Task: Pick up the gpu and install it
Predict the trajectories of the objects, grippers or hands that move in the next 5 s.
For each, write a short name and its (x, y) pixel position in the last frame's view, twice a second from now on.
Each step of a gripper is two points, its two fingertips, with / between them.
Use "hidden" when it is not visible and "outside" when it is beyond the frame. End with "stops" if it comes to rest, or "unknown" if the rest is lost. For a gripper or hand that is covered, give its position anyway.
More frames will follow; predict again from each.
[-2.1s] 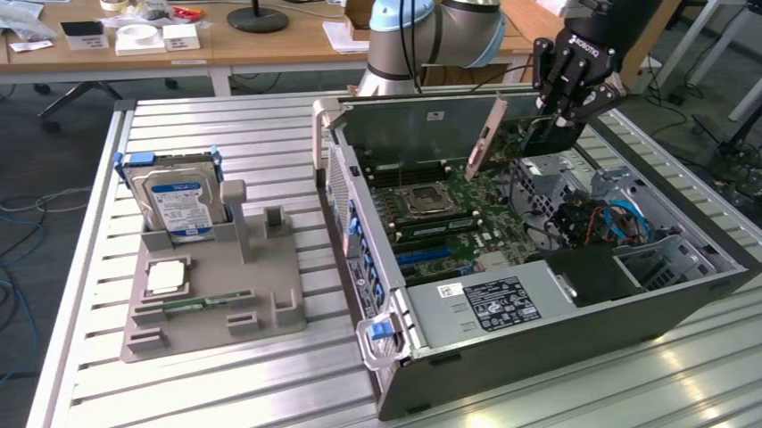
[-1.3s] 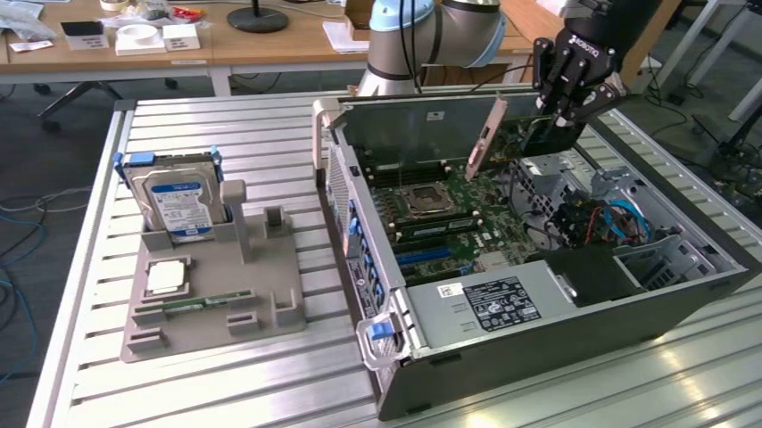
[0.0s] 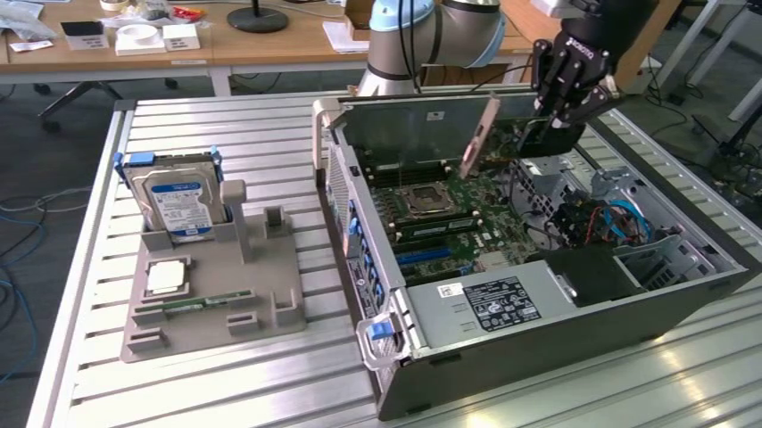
graphics card with metal bracket: (525, 141) (524, 143) (521, 145) (518, 148) (513, 150) (510, 153) (507, 156) (503, 159) (500, 162) stops
gripper: (537, 130)/(544, 139) (536, 132)/(543, 140) (534, 135)/(540, 143) (531, 138)/(536, 146) (527, 140)/(533, 149) (520, 146)/(525, 154) (514, 151)/(520, 160) (514, 152)/(519, 160) stops

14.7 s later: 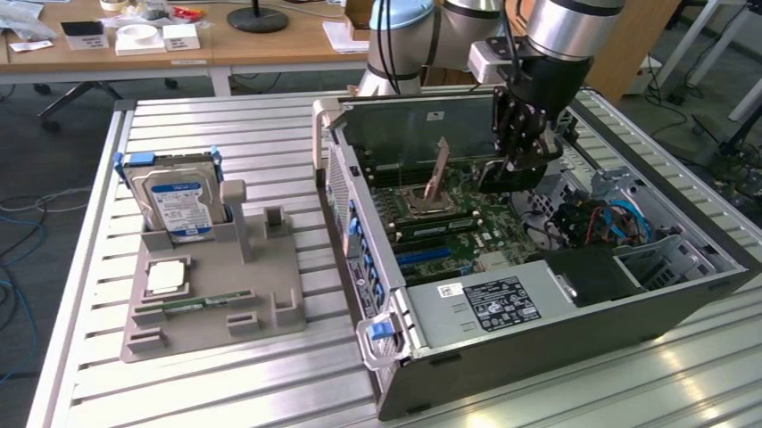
graphics card with metal bracket: (486, 180) (485, 182) (484, 184) (483, 187) (481, 190) (480, 193) (479, 194) (477, 196) (476, 199) stops
gripper: (498, 170)/(503, 179) (498, 171)/(503, 180) (497, 175)/(502, 184) (494, 179)/(499, 188) (493, 183)/(498, 192) (493, 183)/(498, 192) (491, 184)/(496, 193) (490, 186)/(495, 195) stops

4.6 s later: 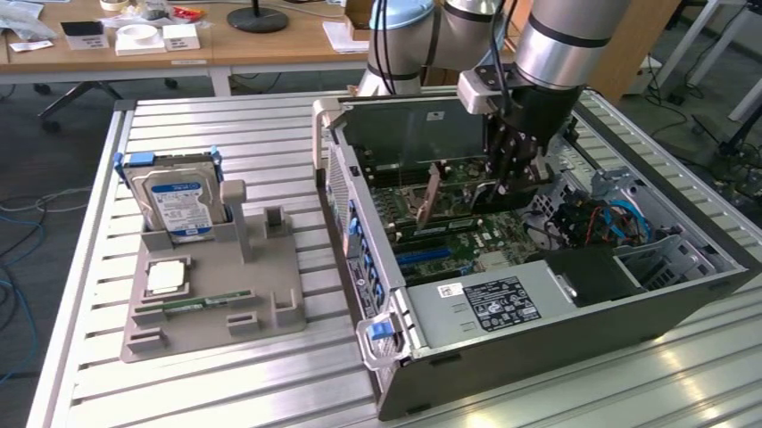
graphics card with metal bracket: (475, 201) (474, 202) (472, 204) (471, 206) (469, 208) (466, 209) (462, 211) (460, 213) stops
gripper: (490, 191)/(495, 200) (488, 192)/(493, 201) (486, 193)/(491, 202) (483, 196)/(489, 205) (483, 197)/(488, 206) (481, 198)/(486, 208) (476, 201)/(481, 210) (474, 203)/(478, 212) stops

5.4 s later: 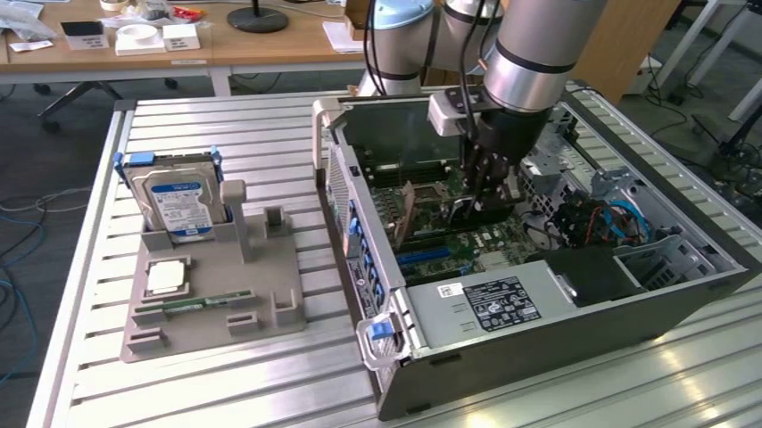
graphics card with metal bracket: (454, 218) (452, 219) (450, 221) (448, 222) (446, 224) (443, 227) (442, 228) (440, 230) stops
gripper: (468, 206)/(473, 216) (466, 208)/(471, 218) (464, 210)/(468, 219) (462, 212)/(467, 222) (460, 214)/(465, 223) (457, 215)/(462, 225) (454, 217)/(459, 227) (453, 219)/(458, 228) (452, 220)/(457, 230) stops

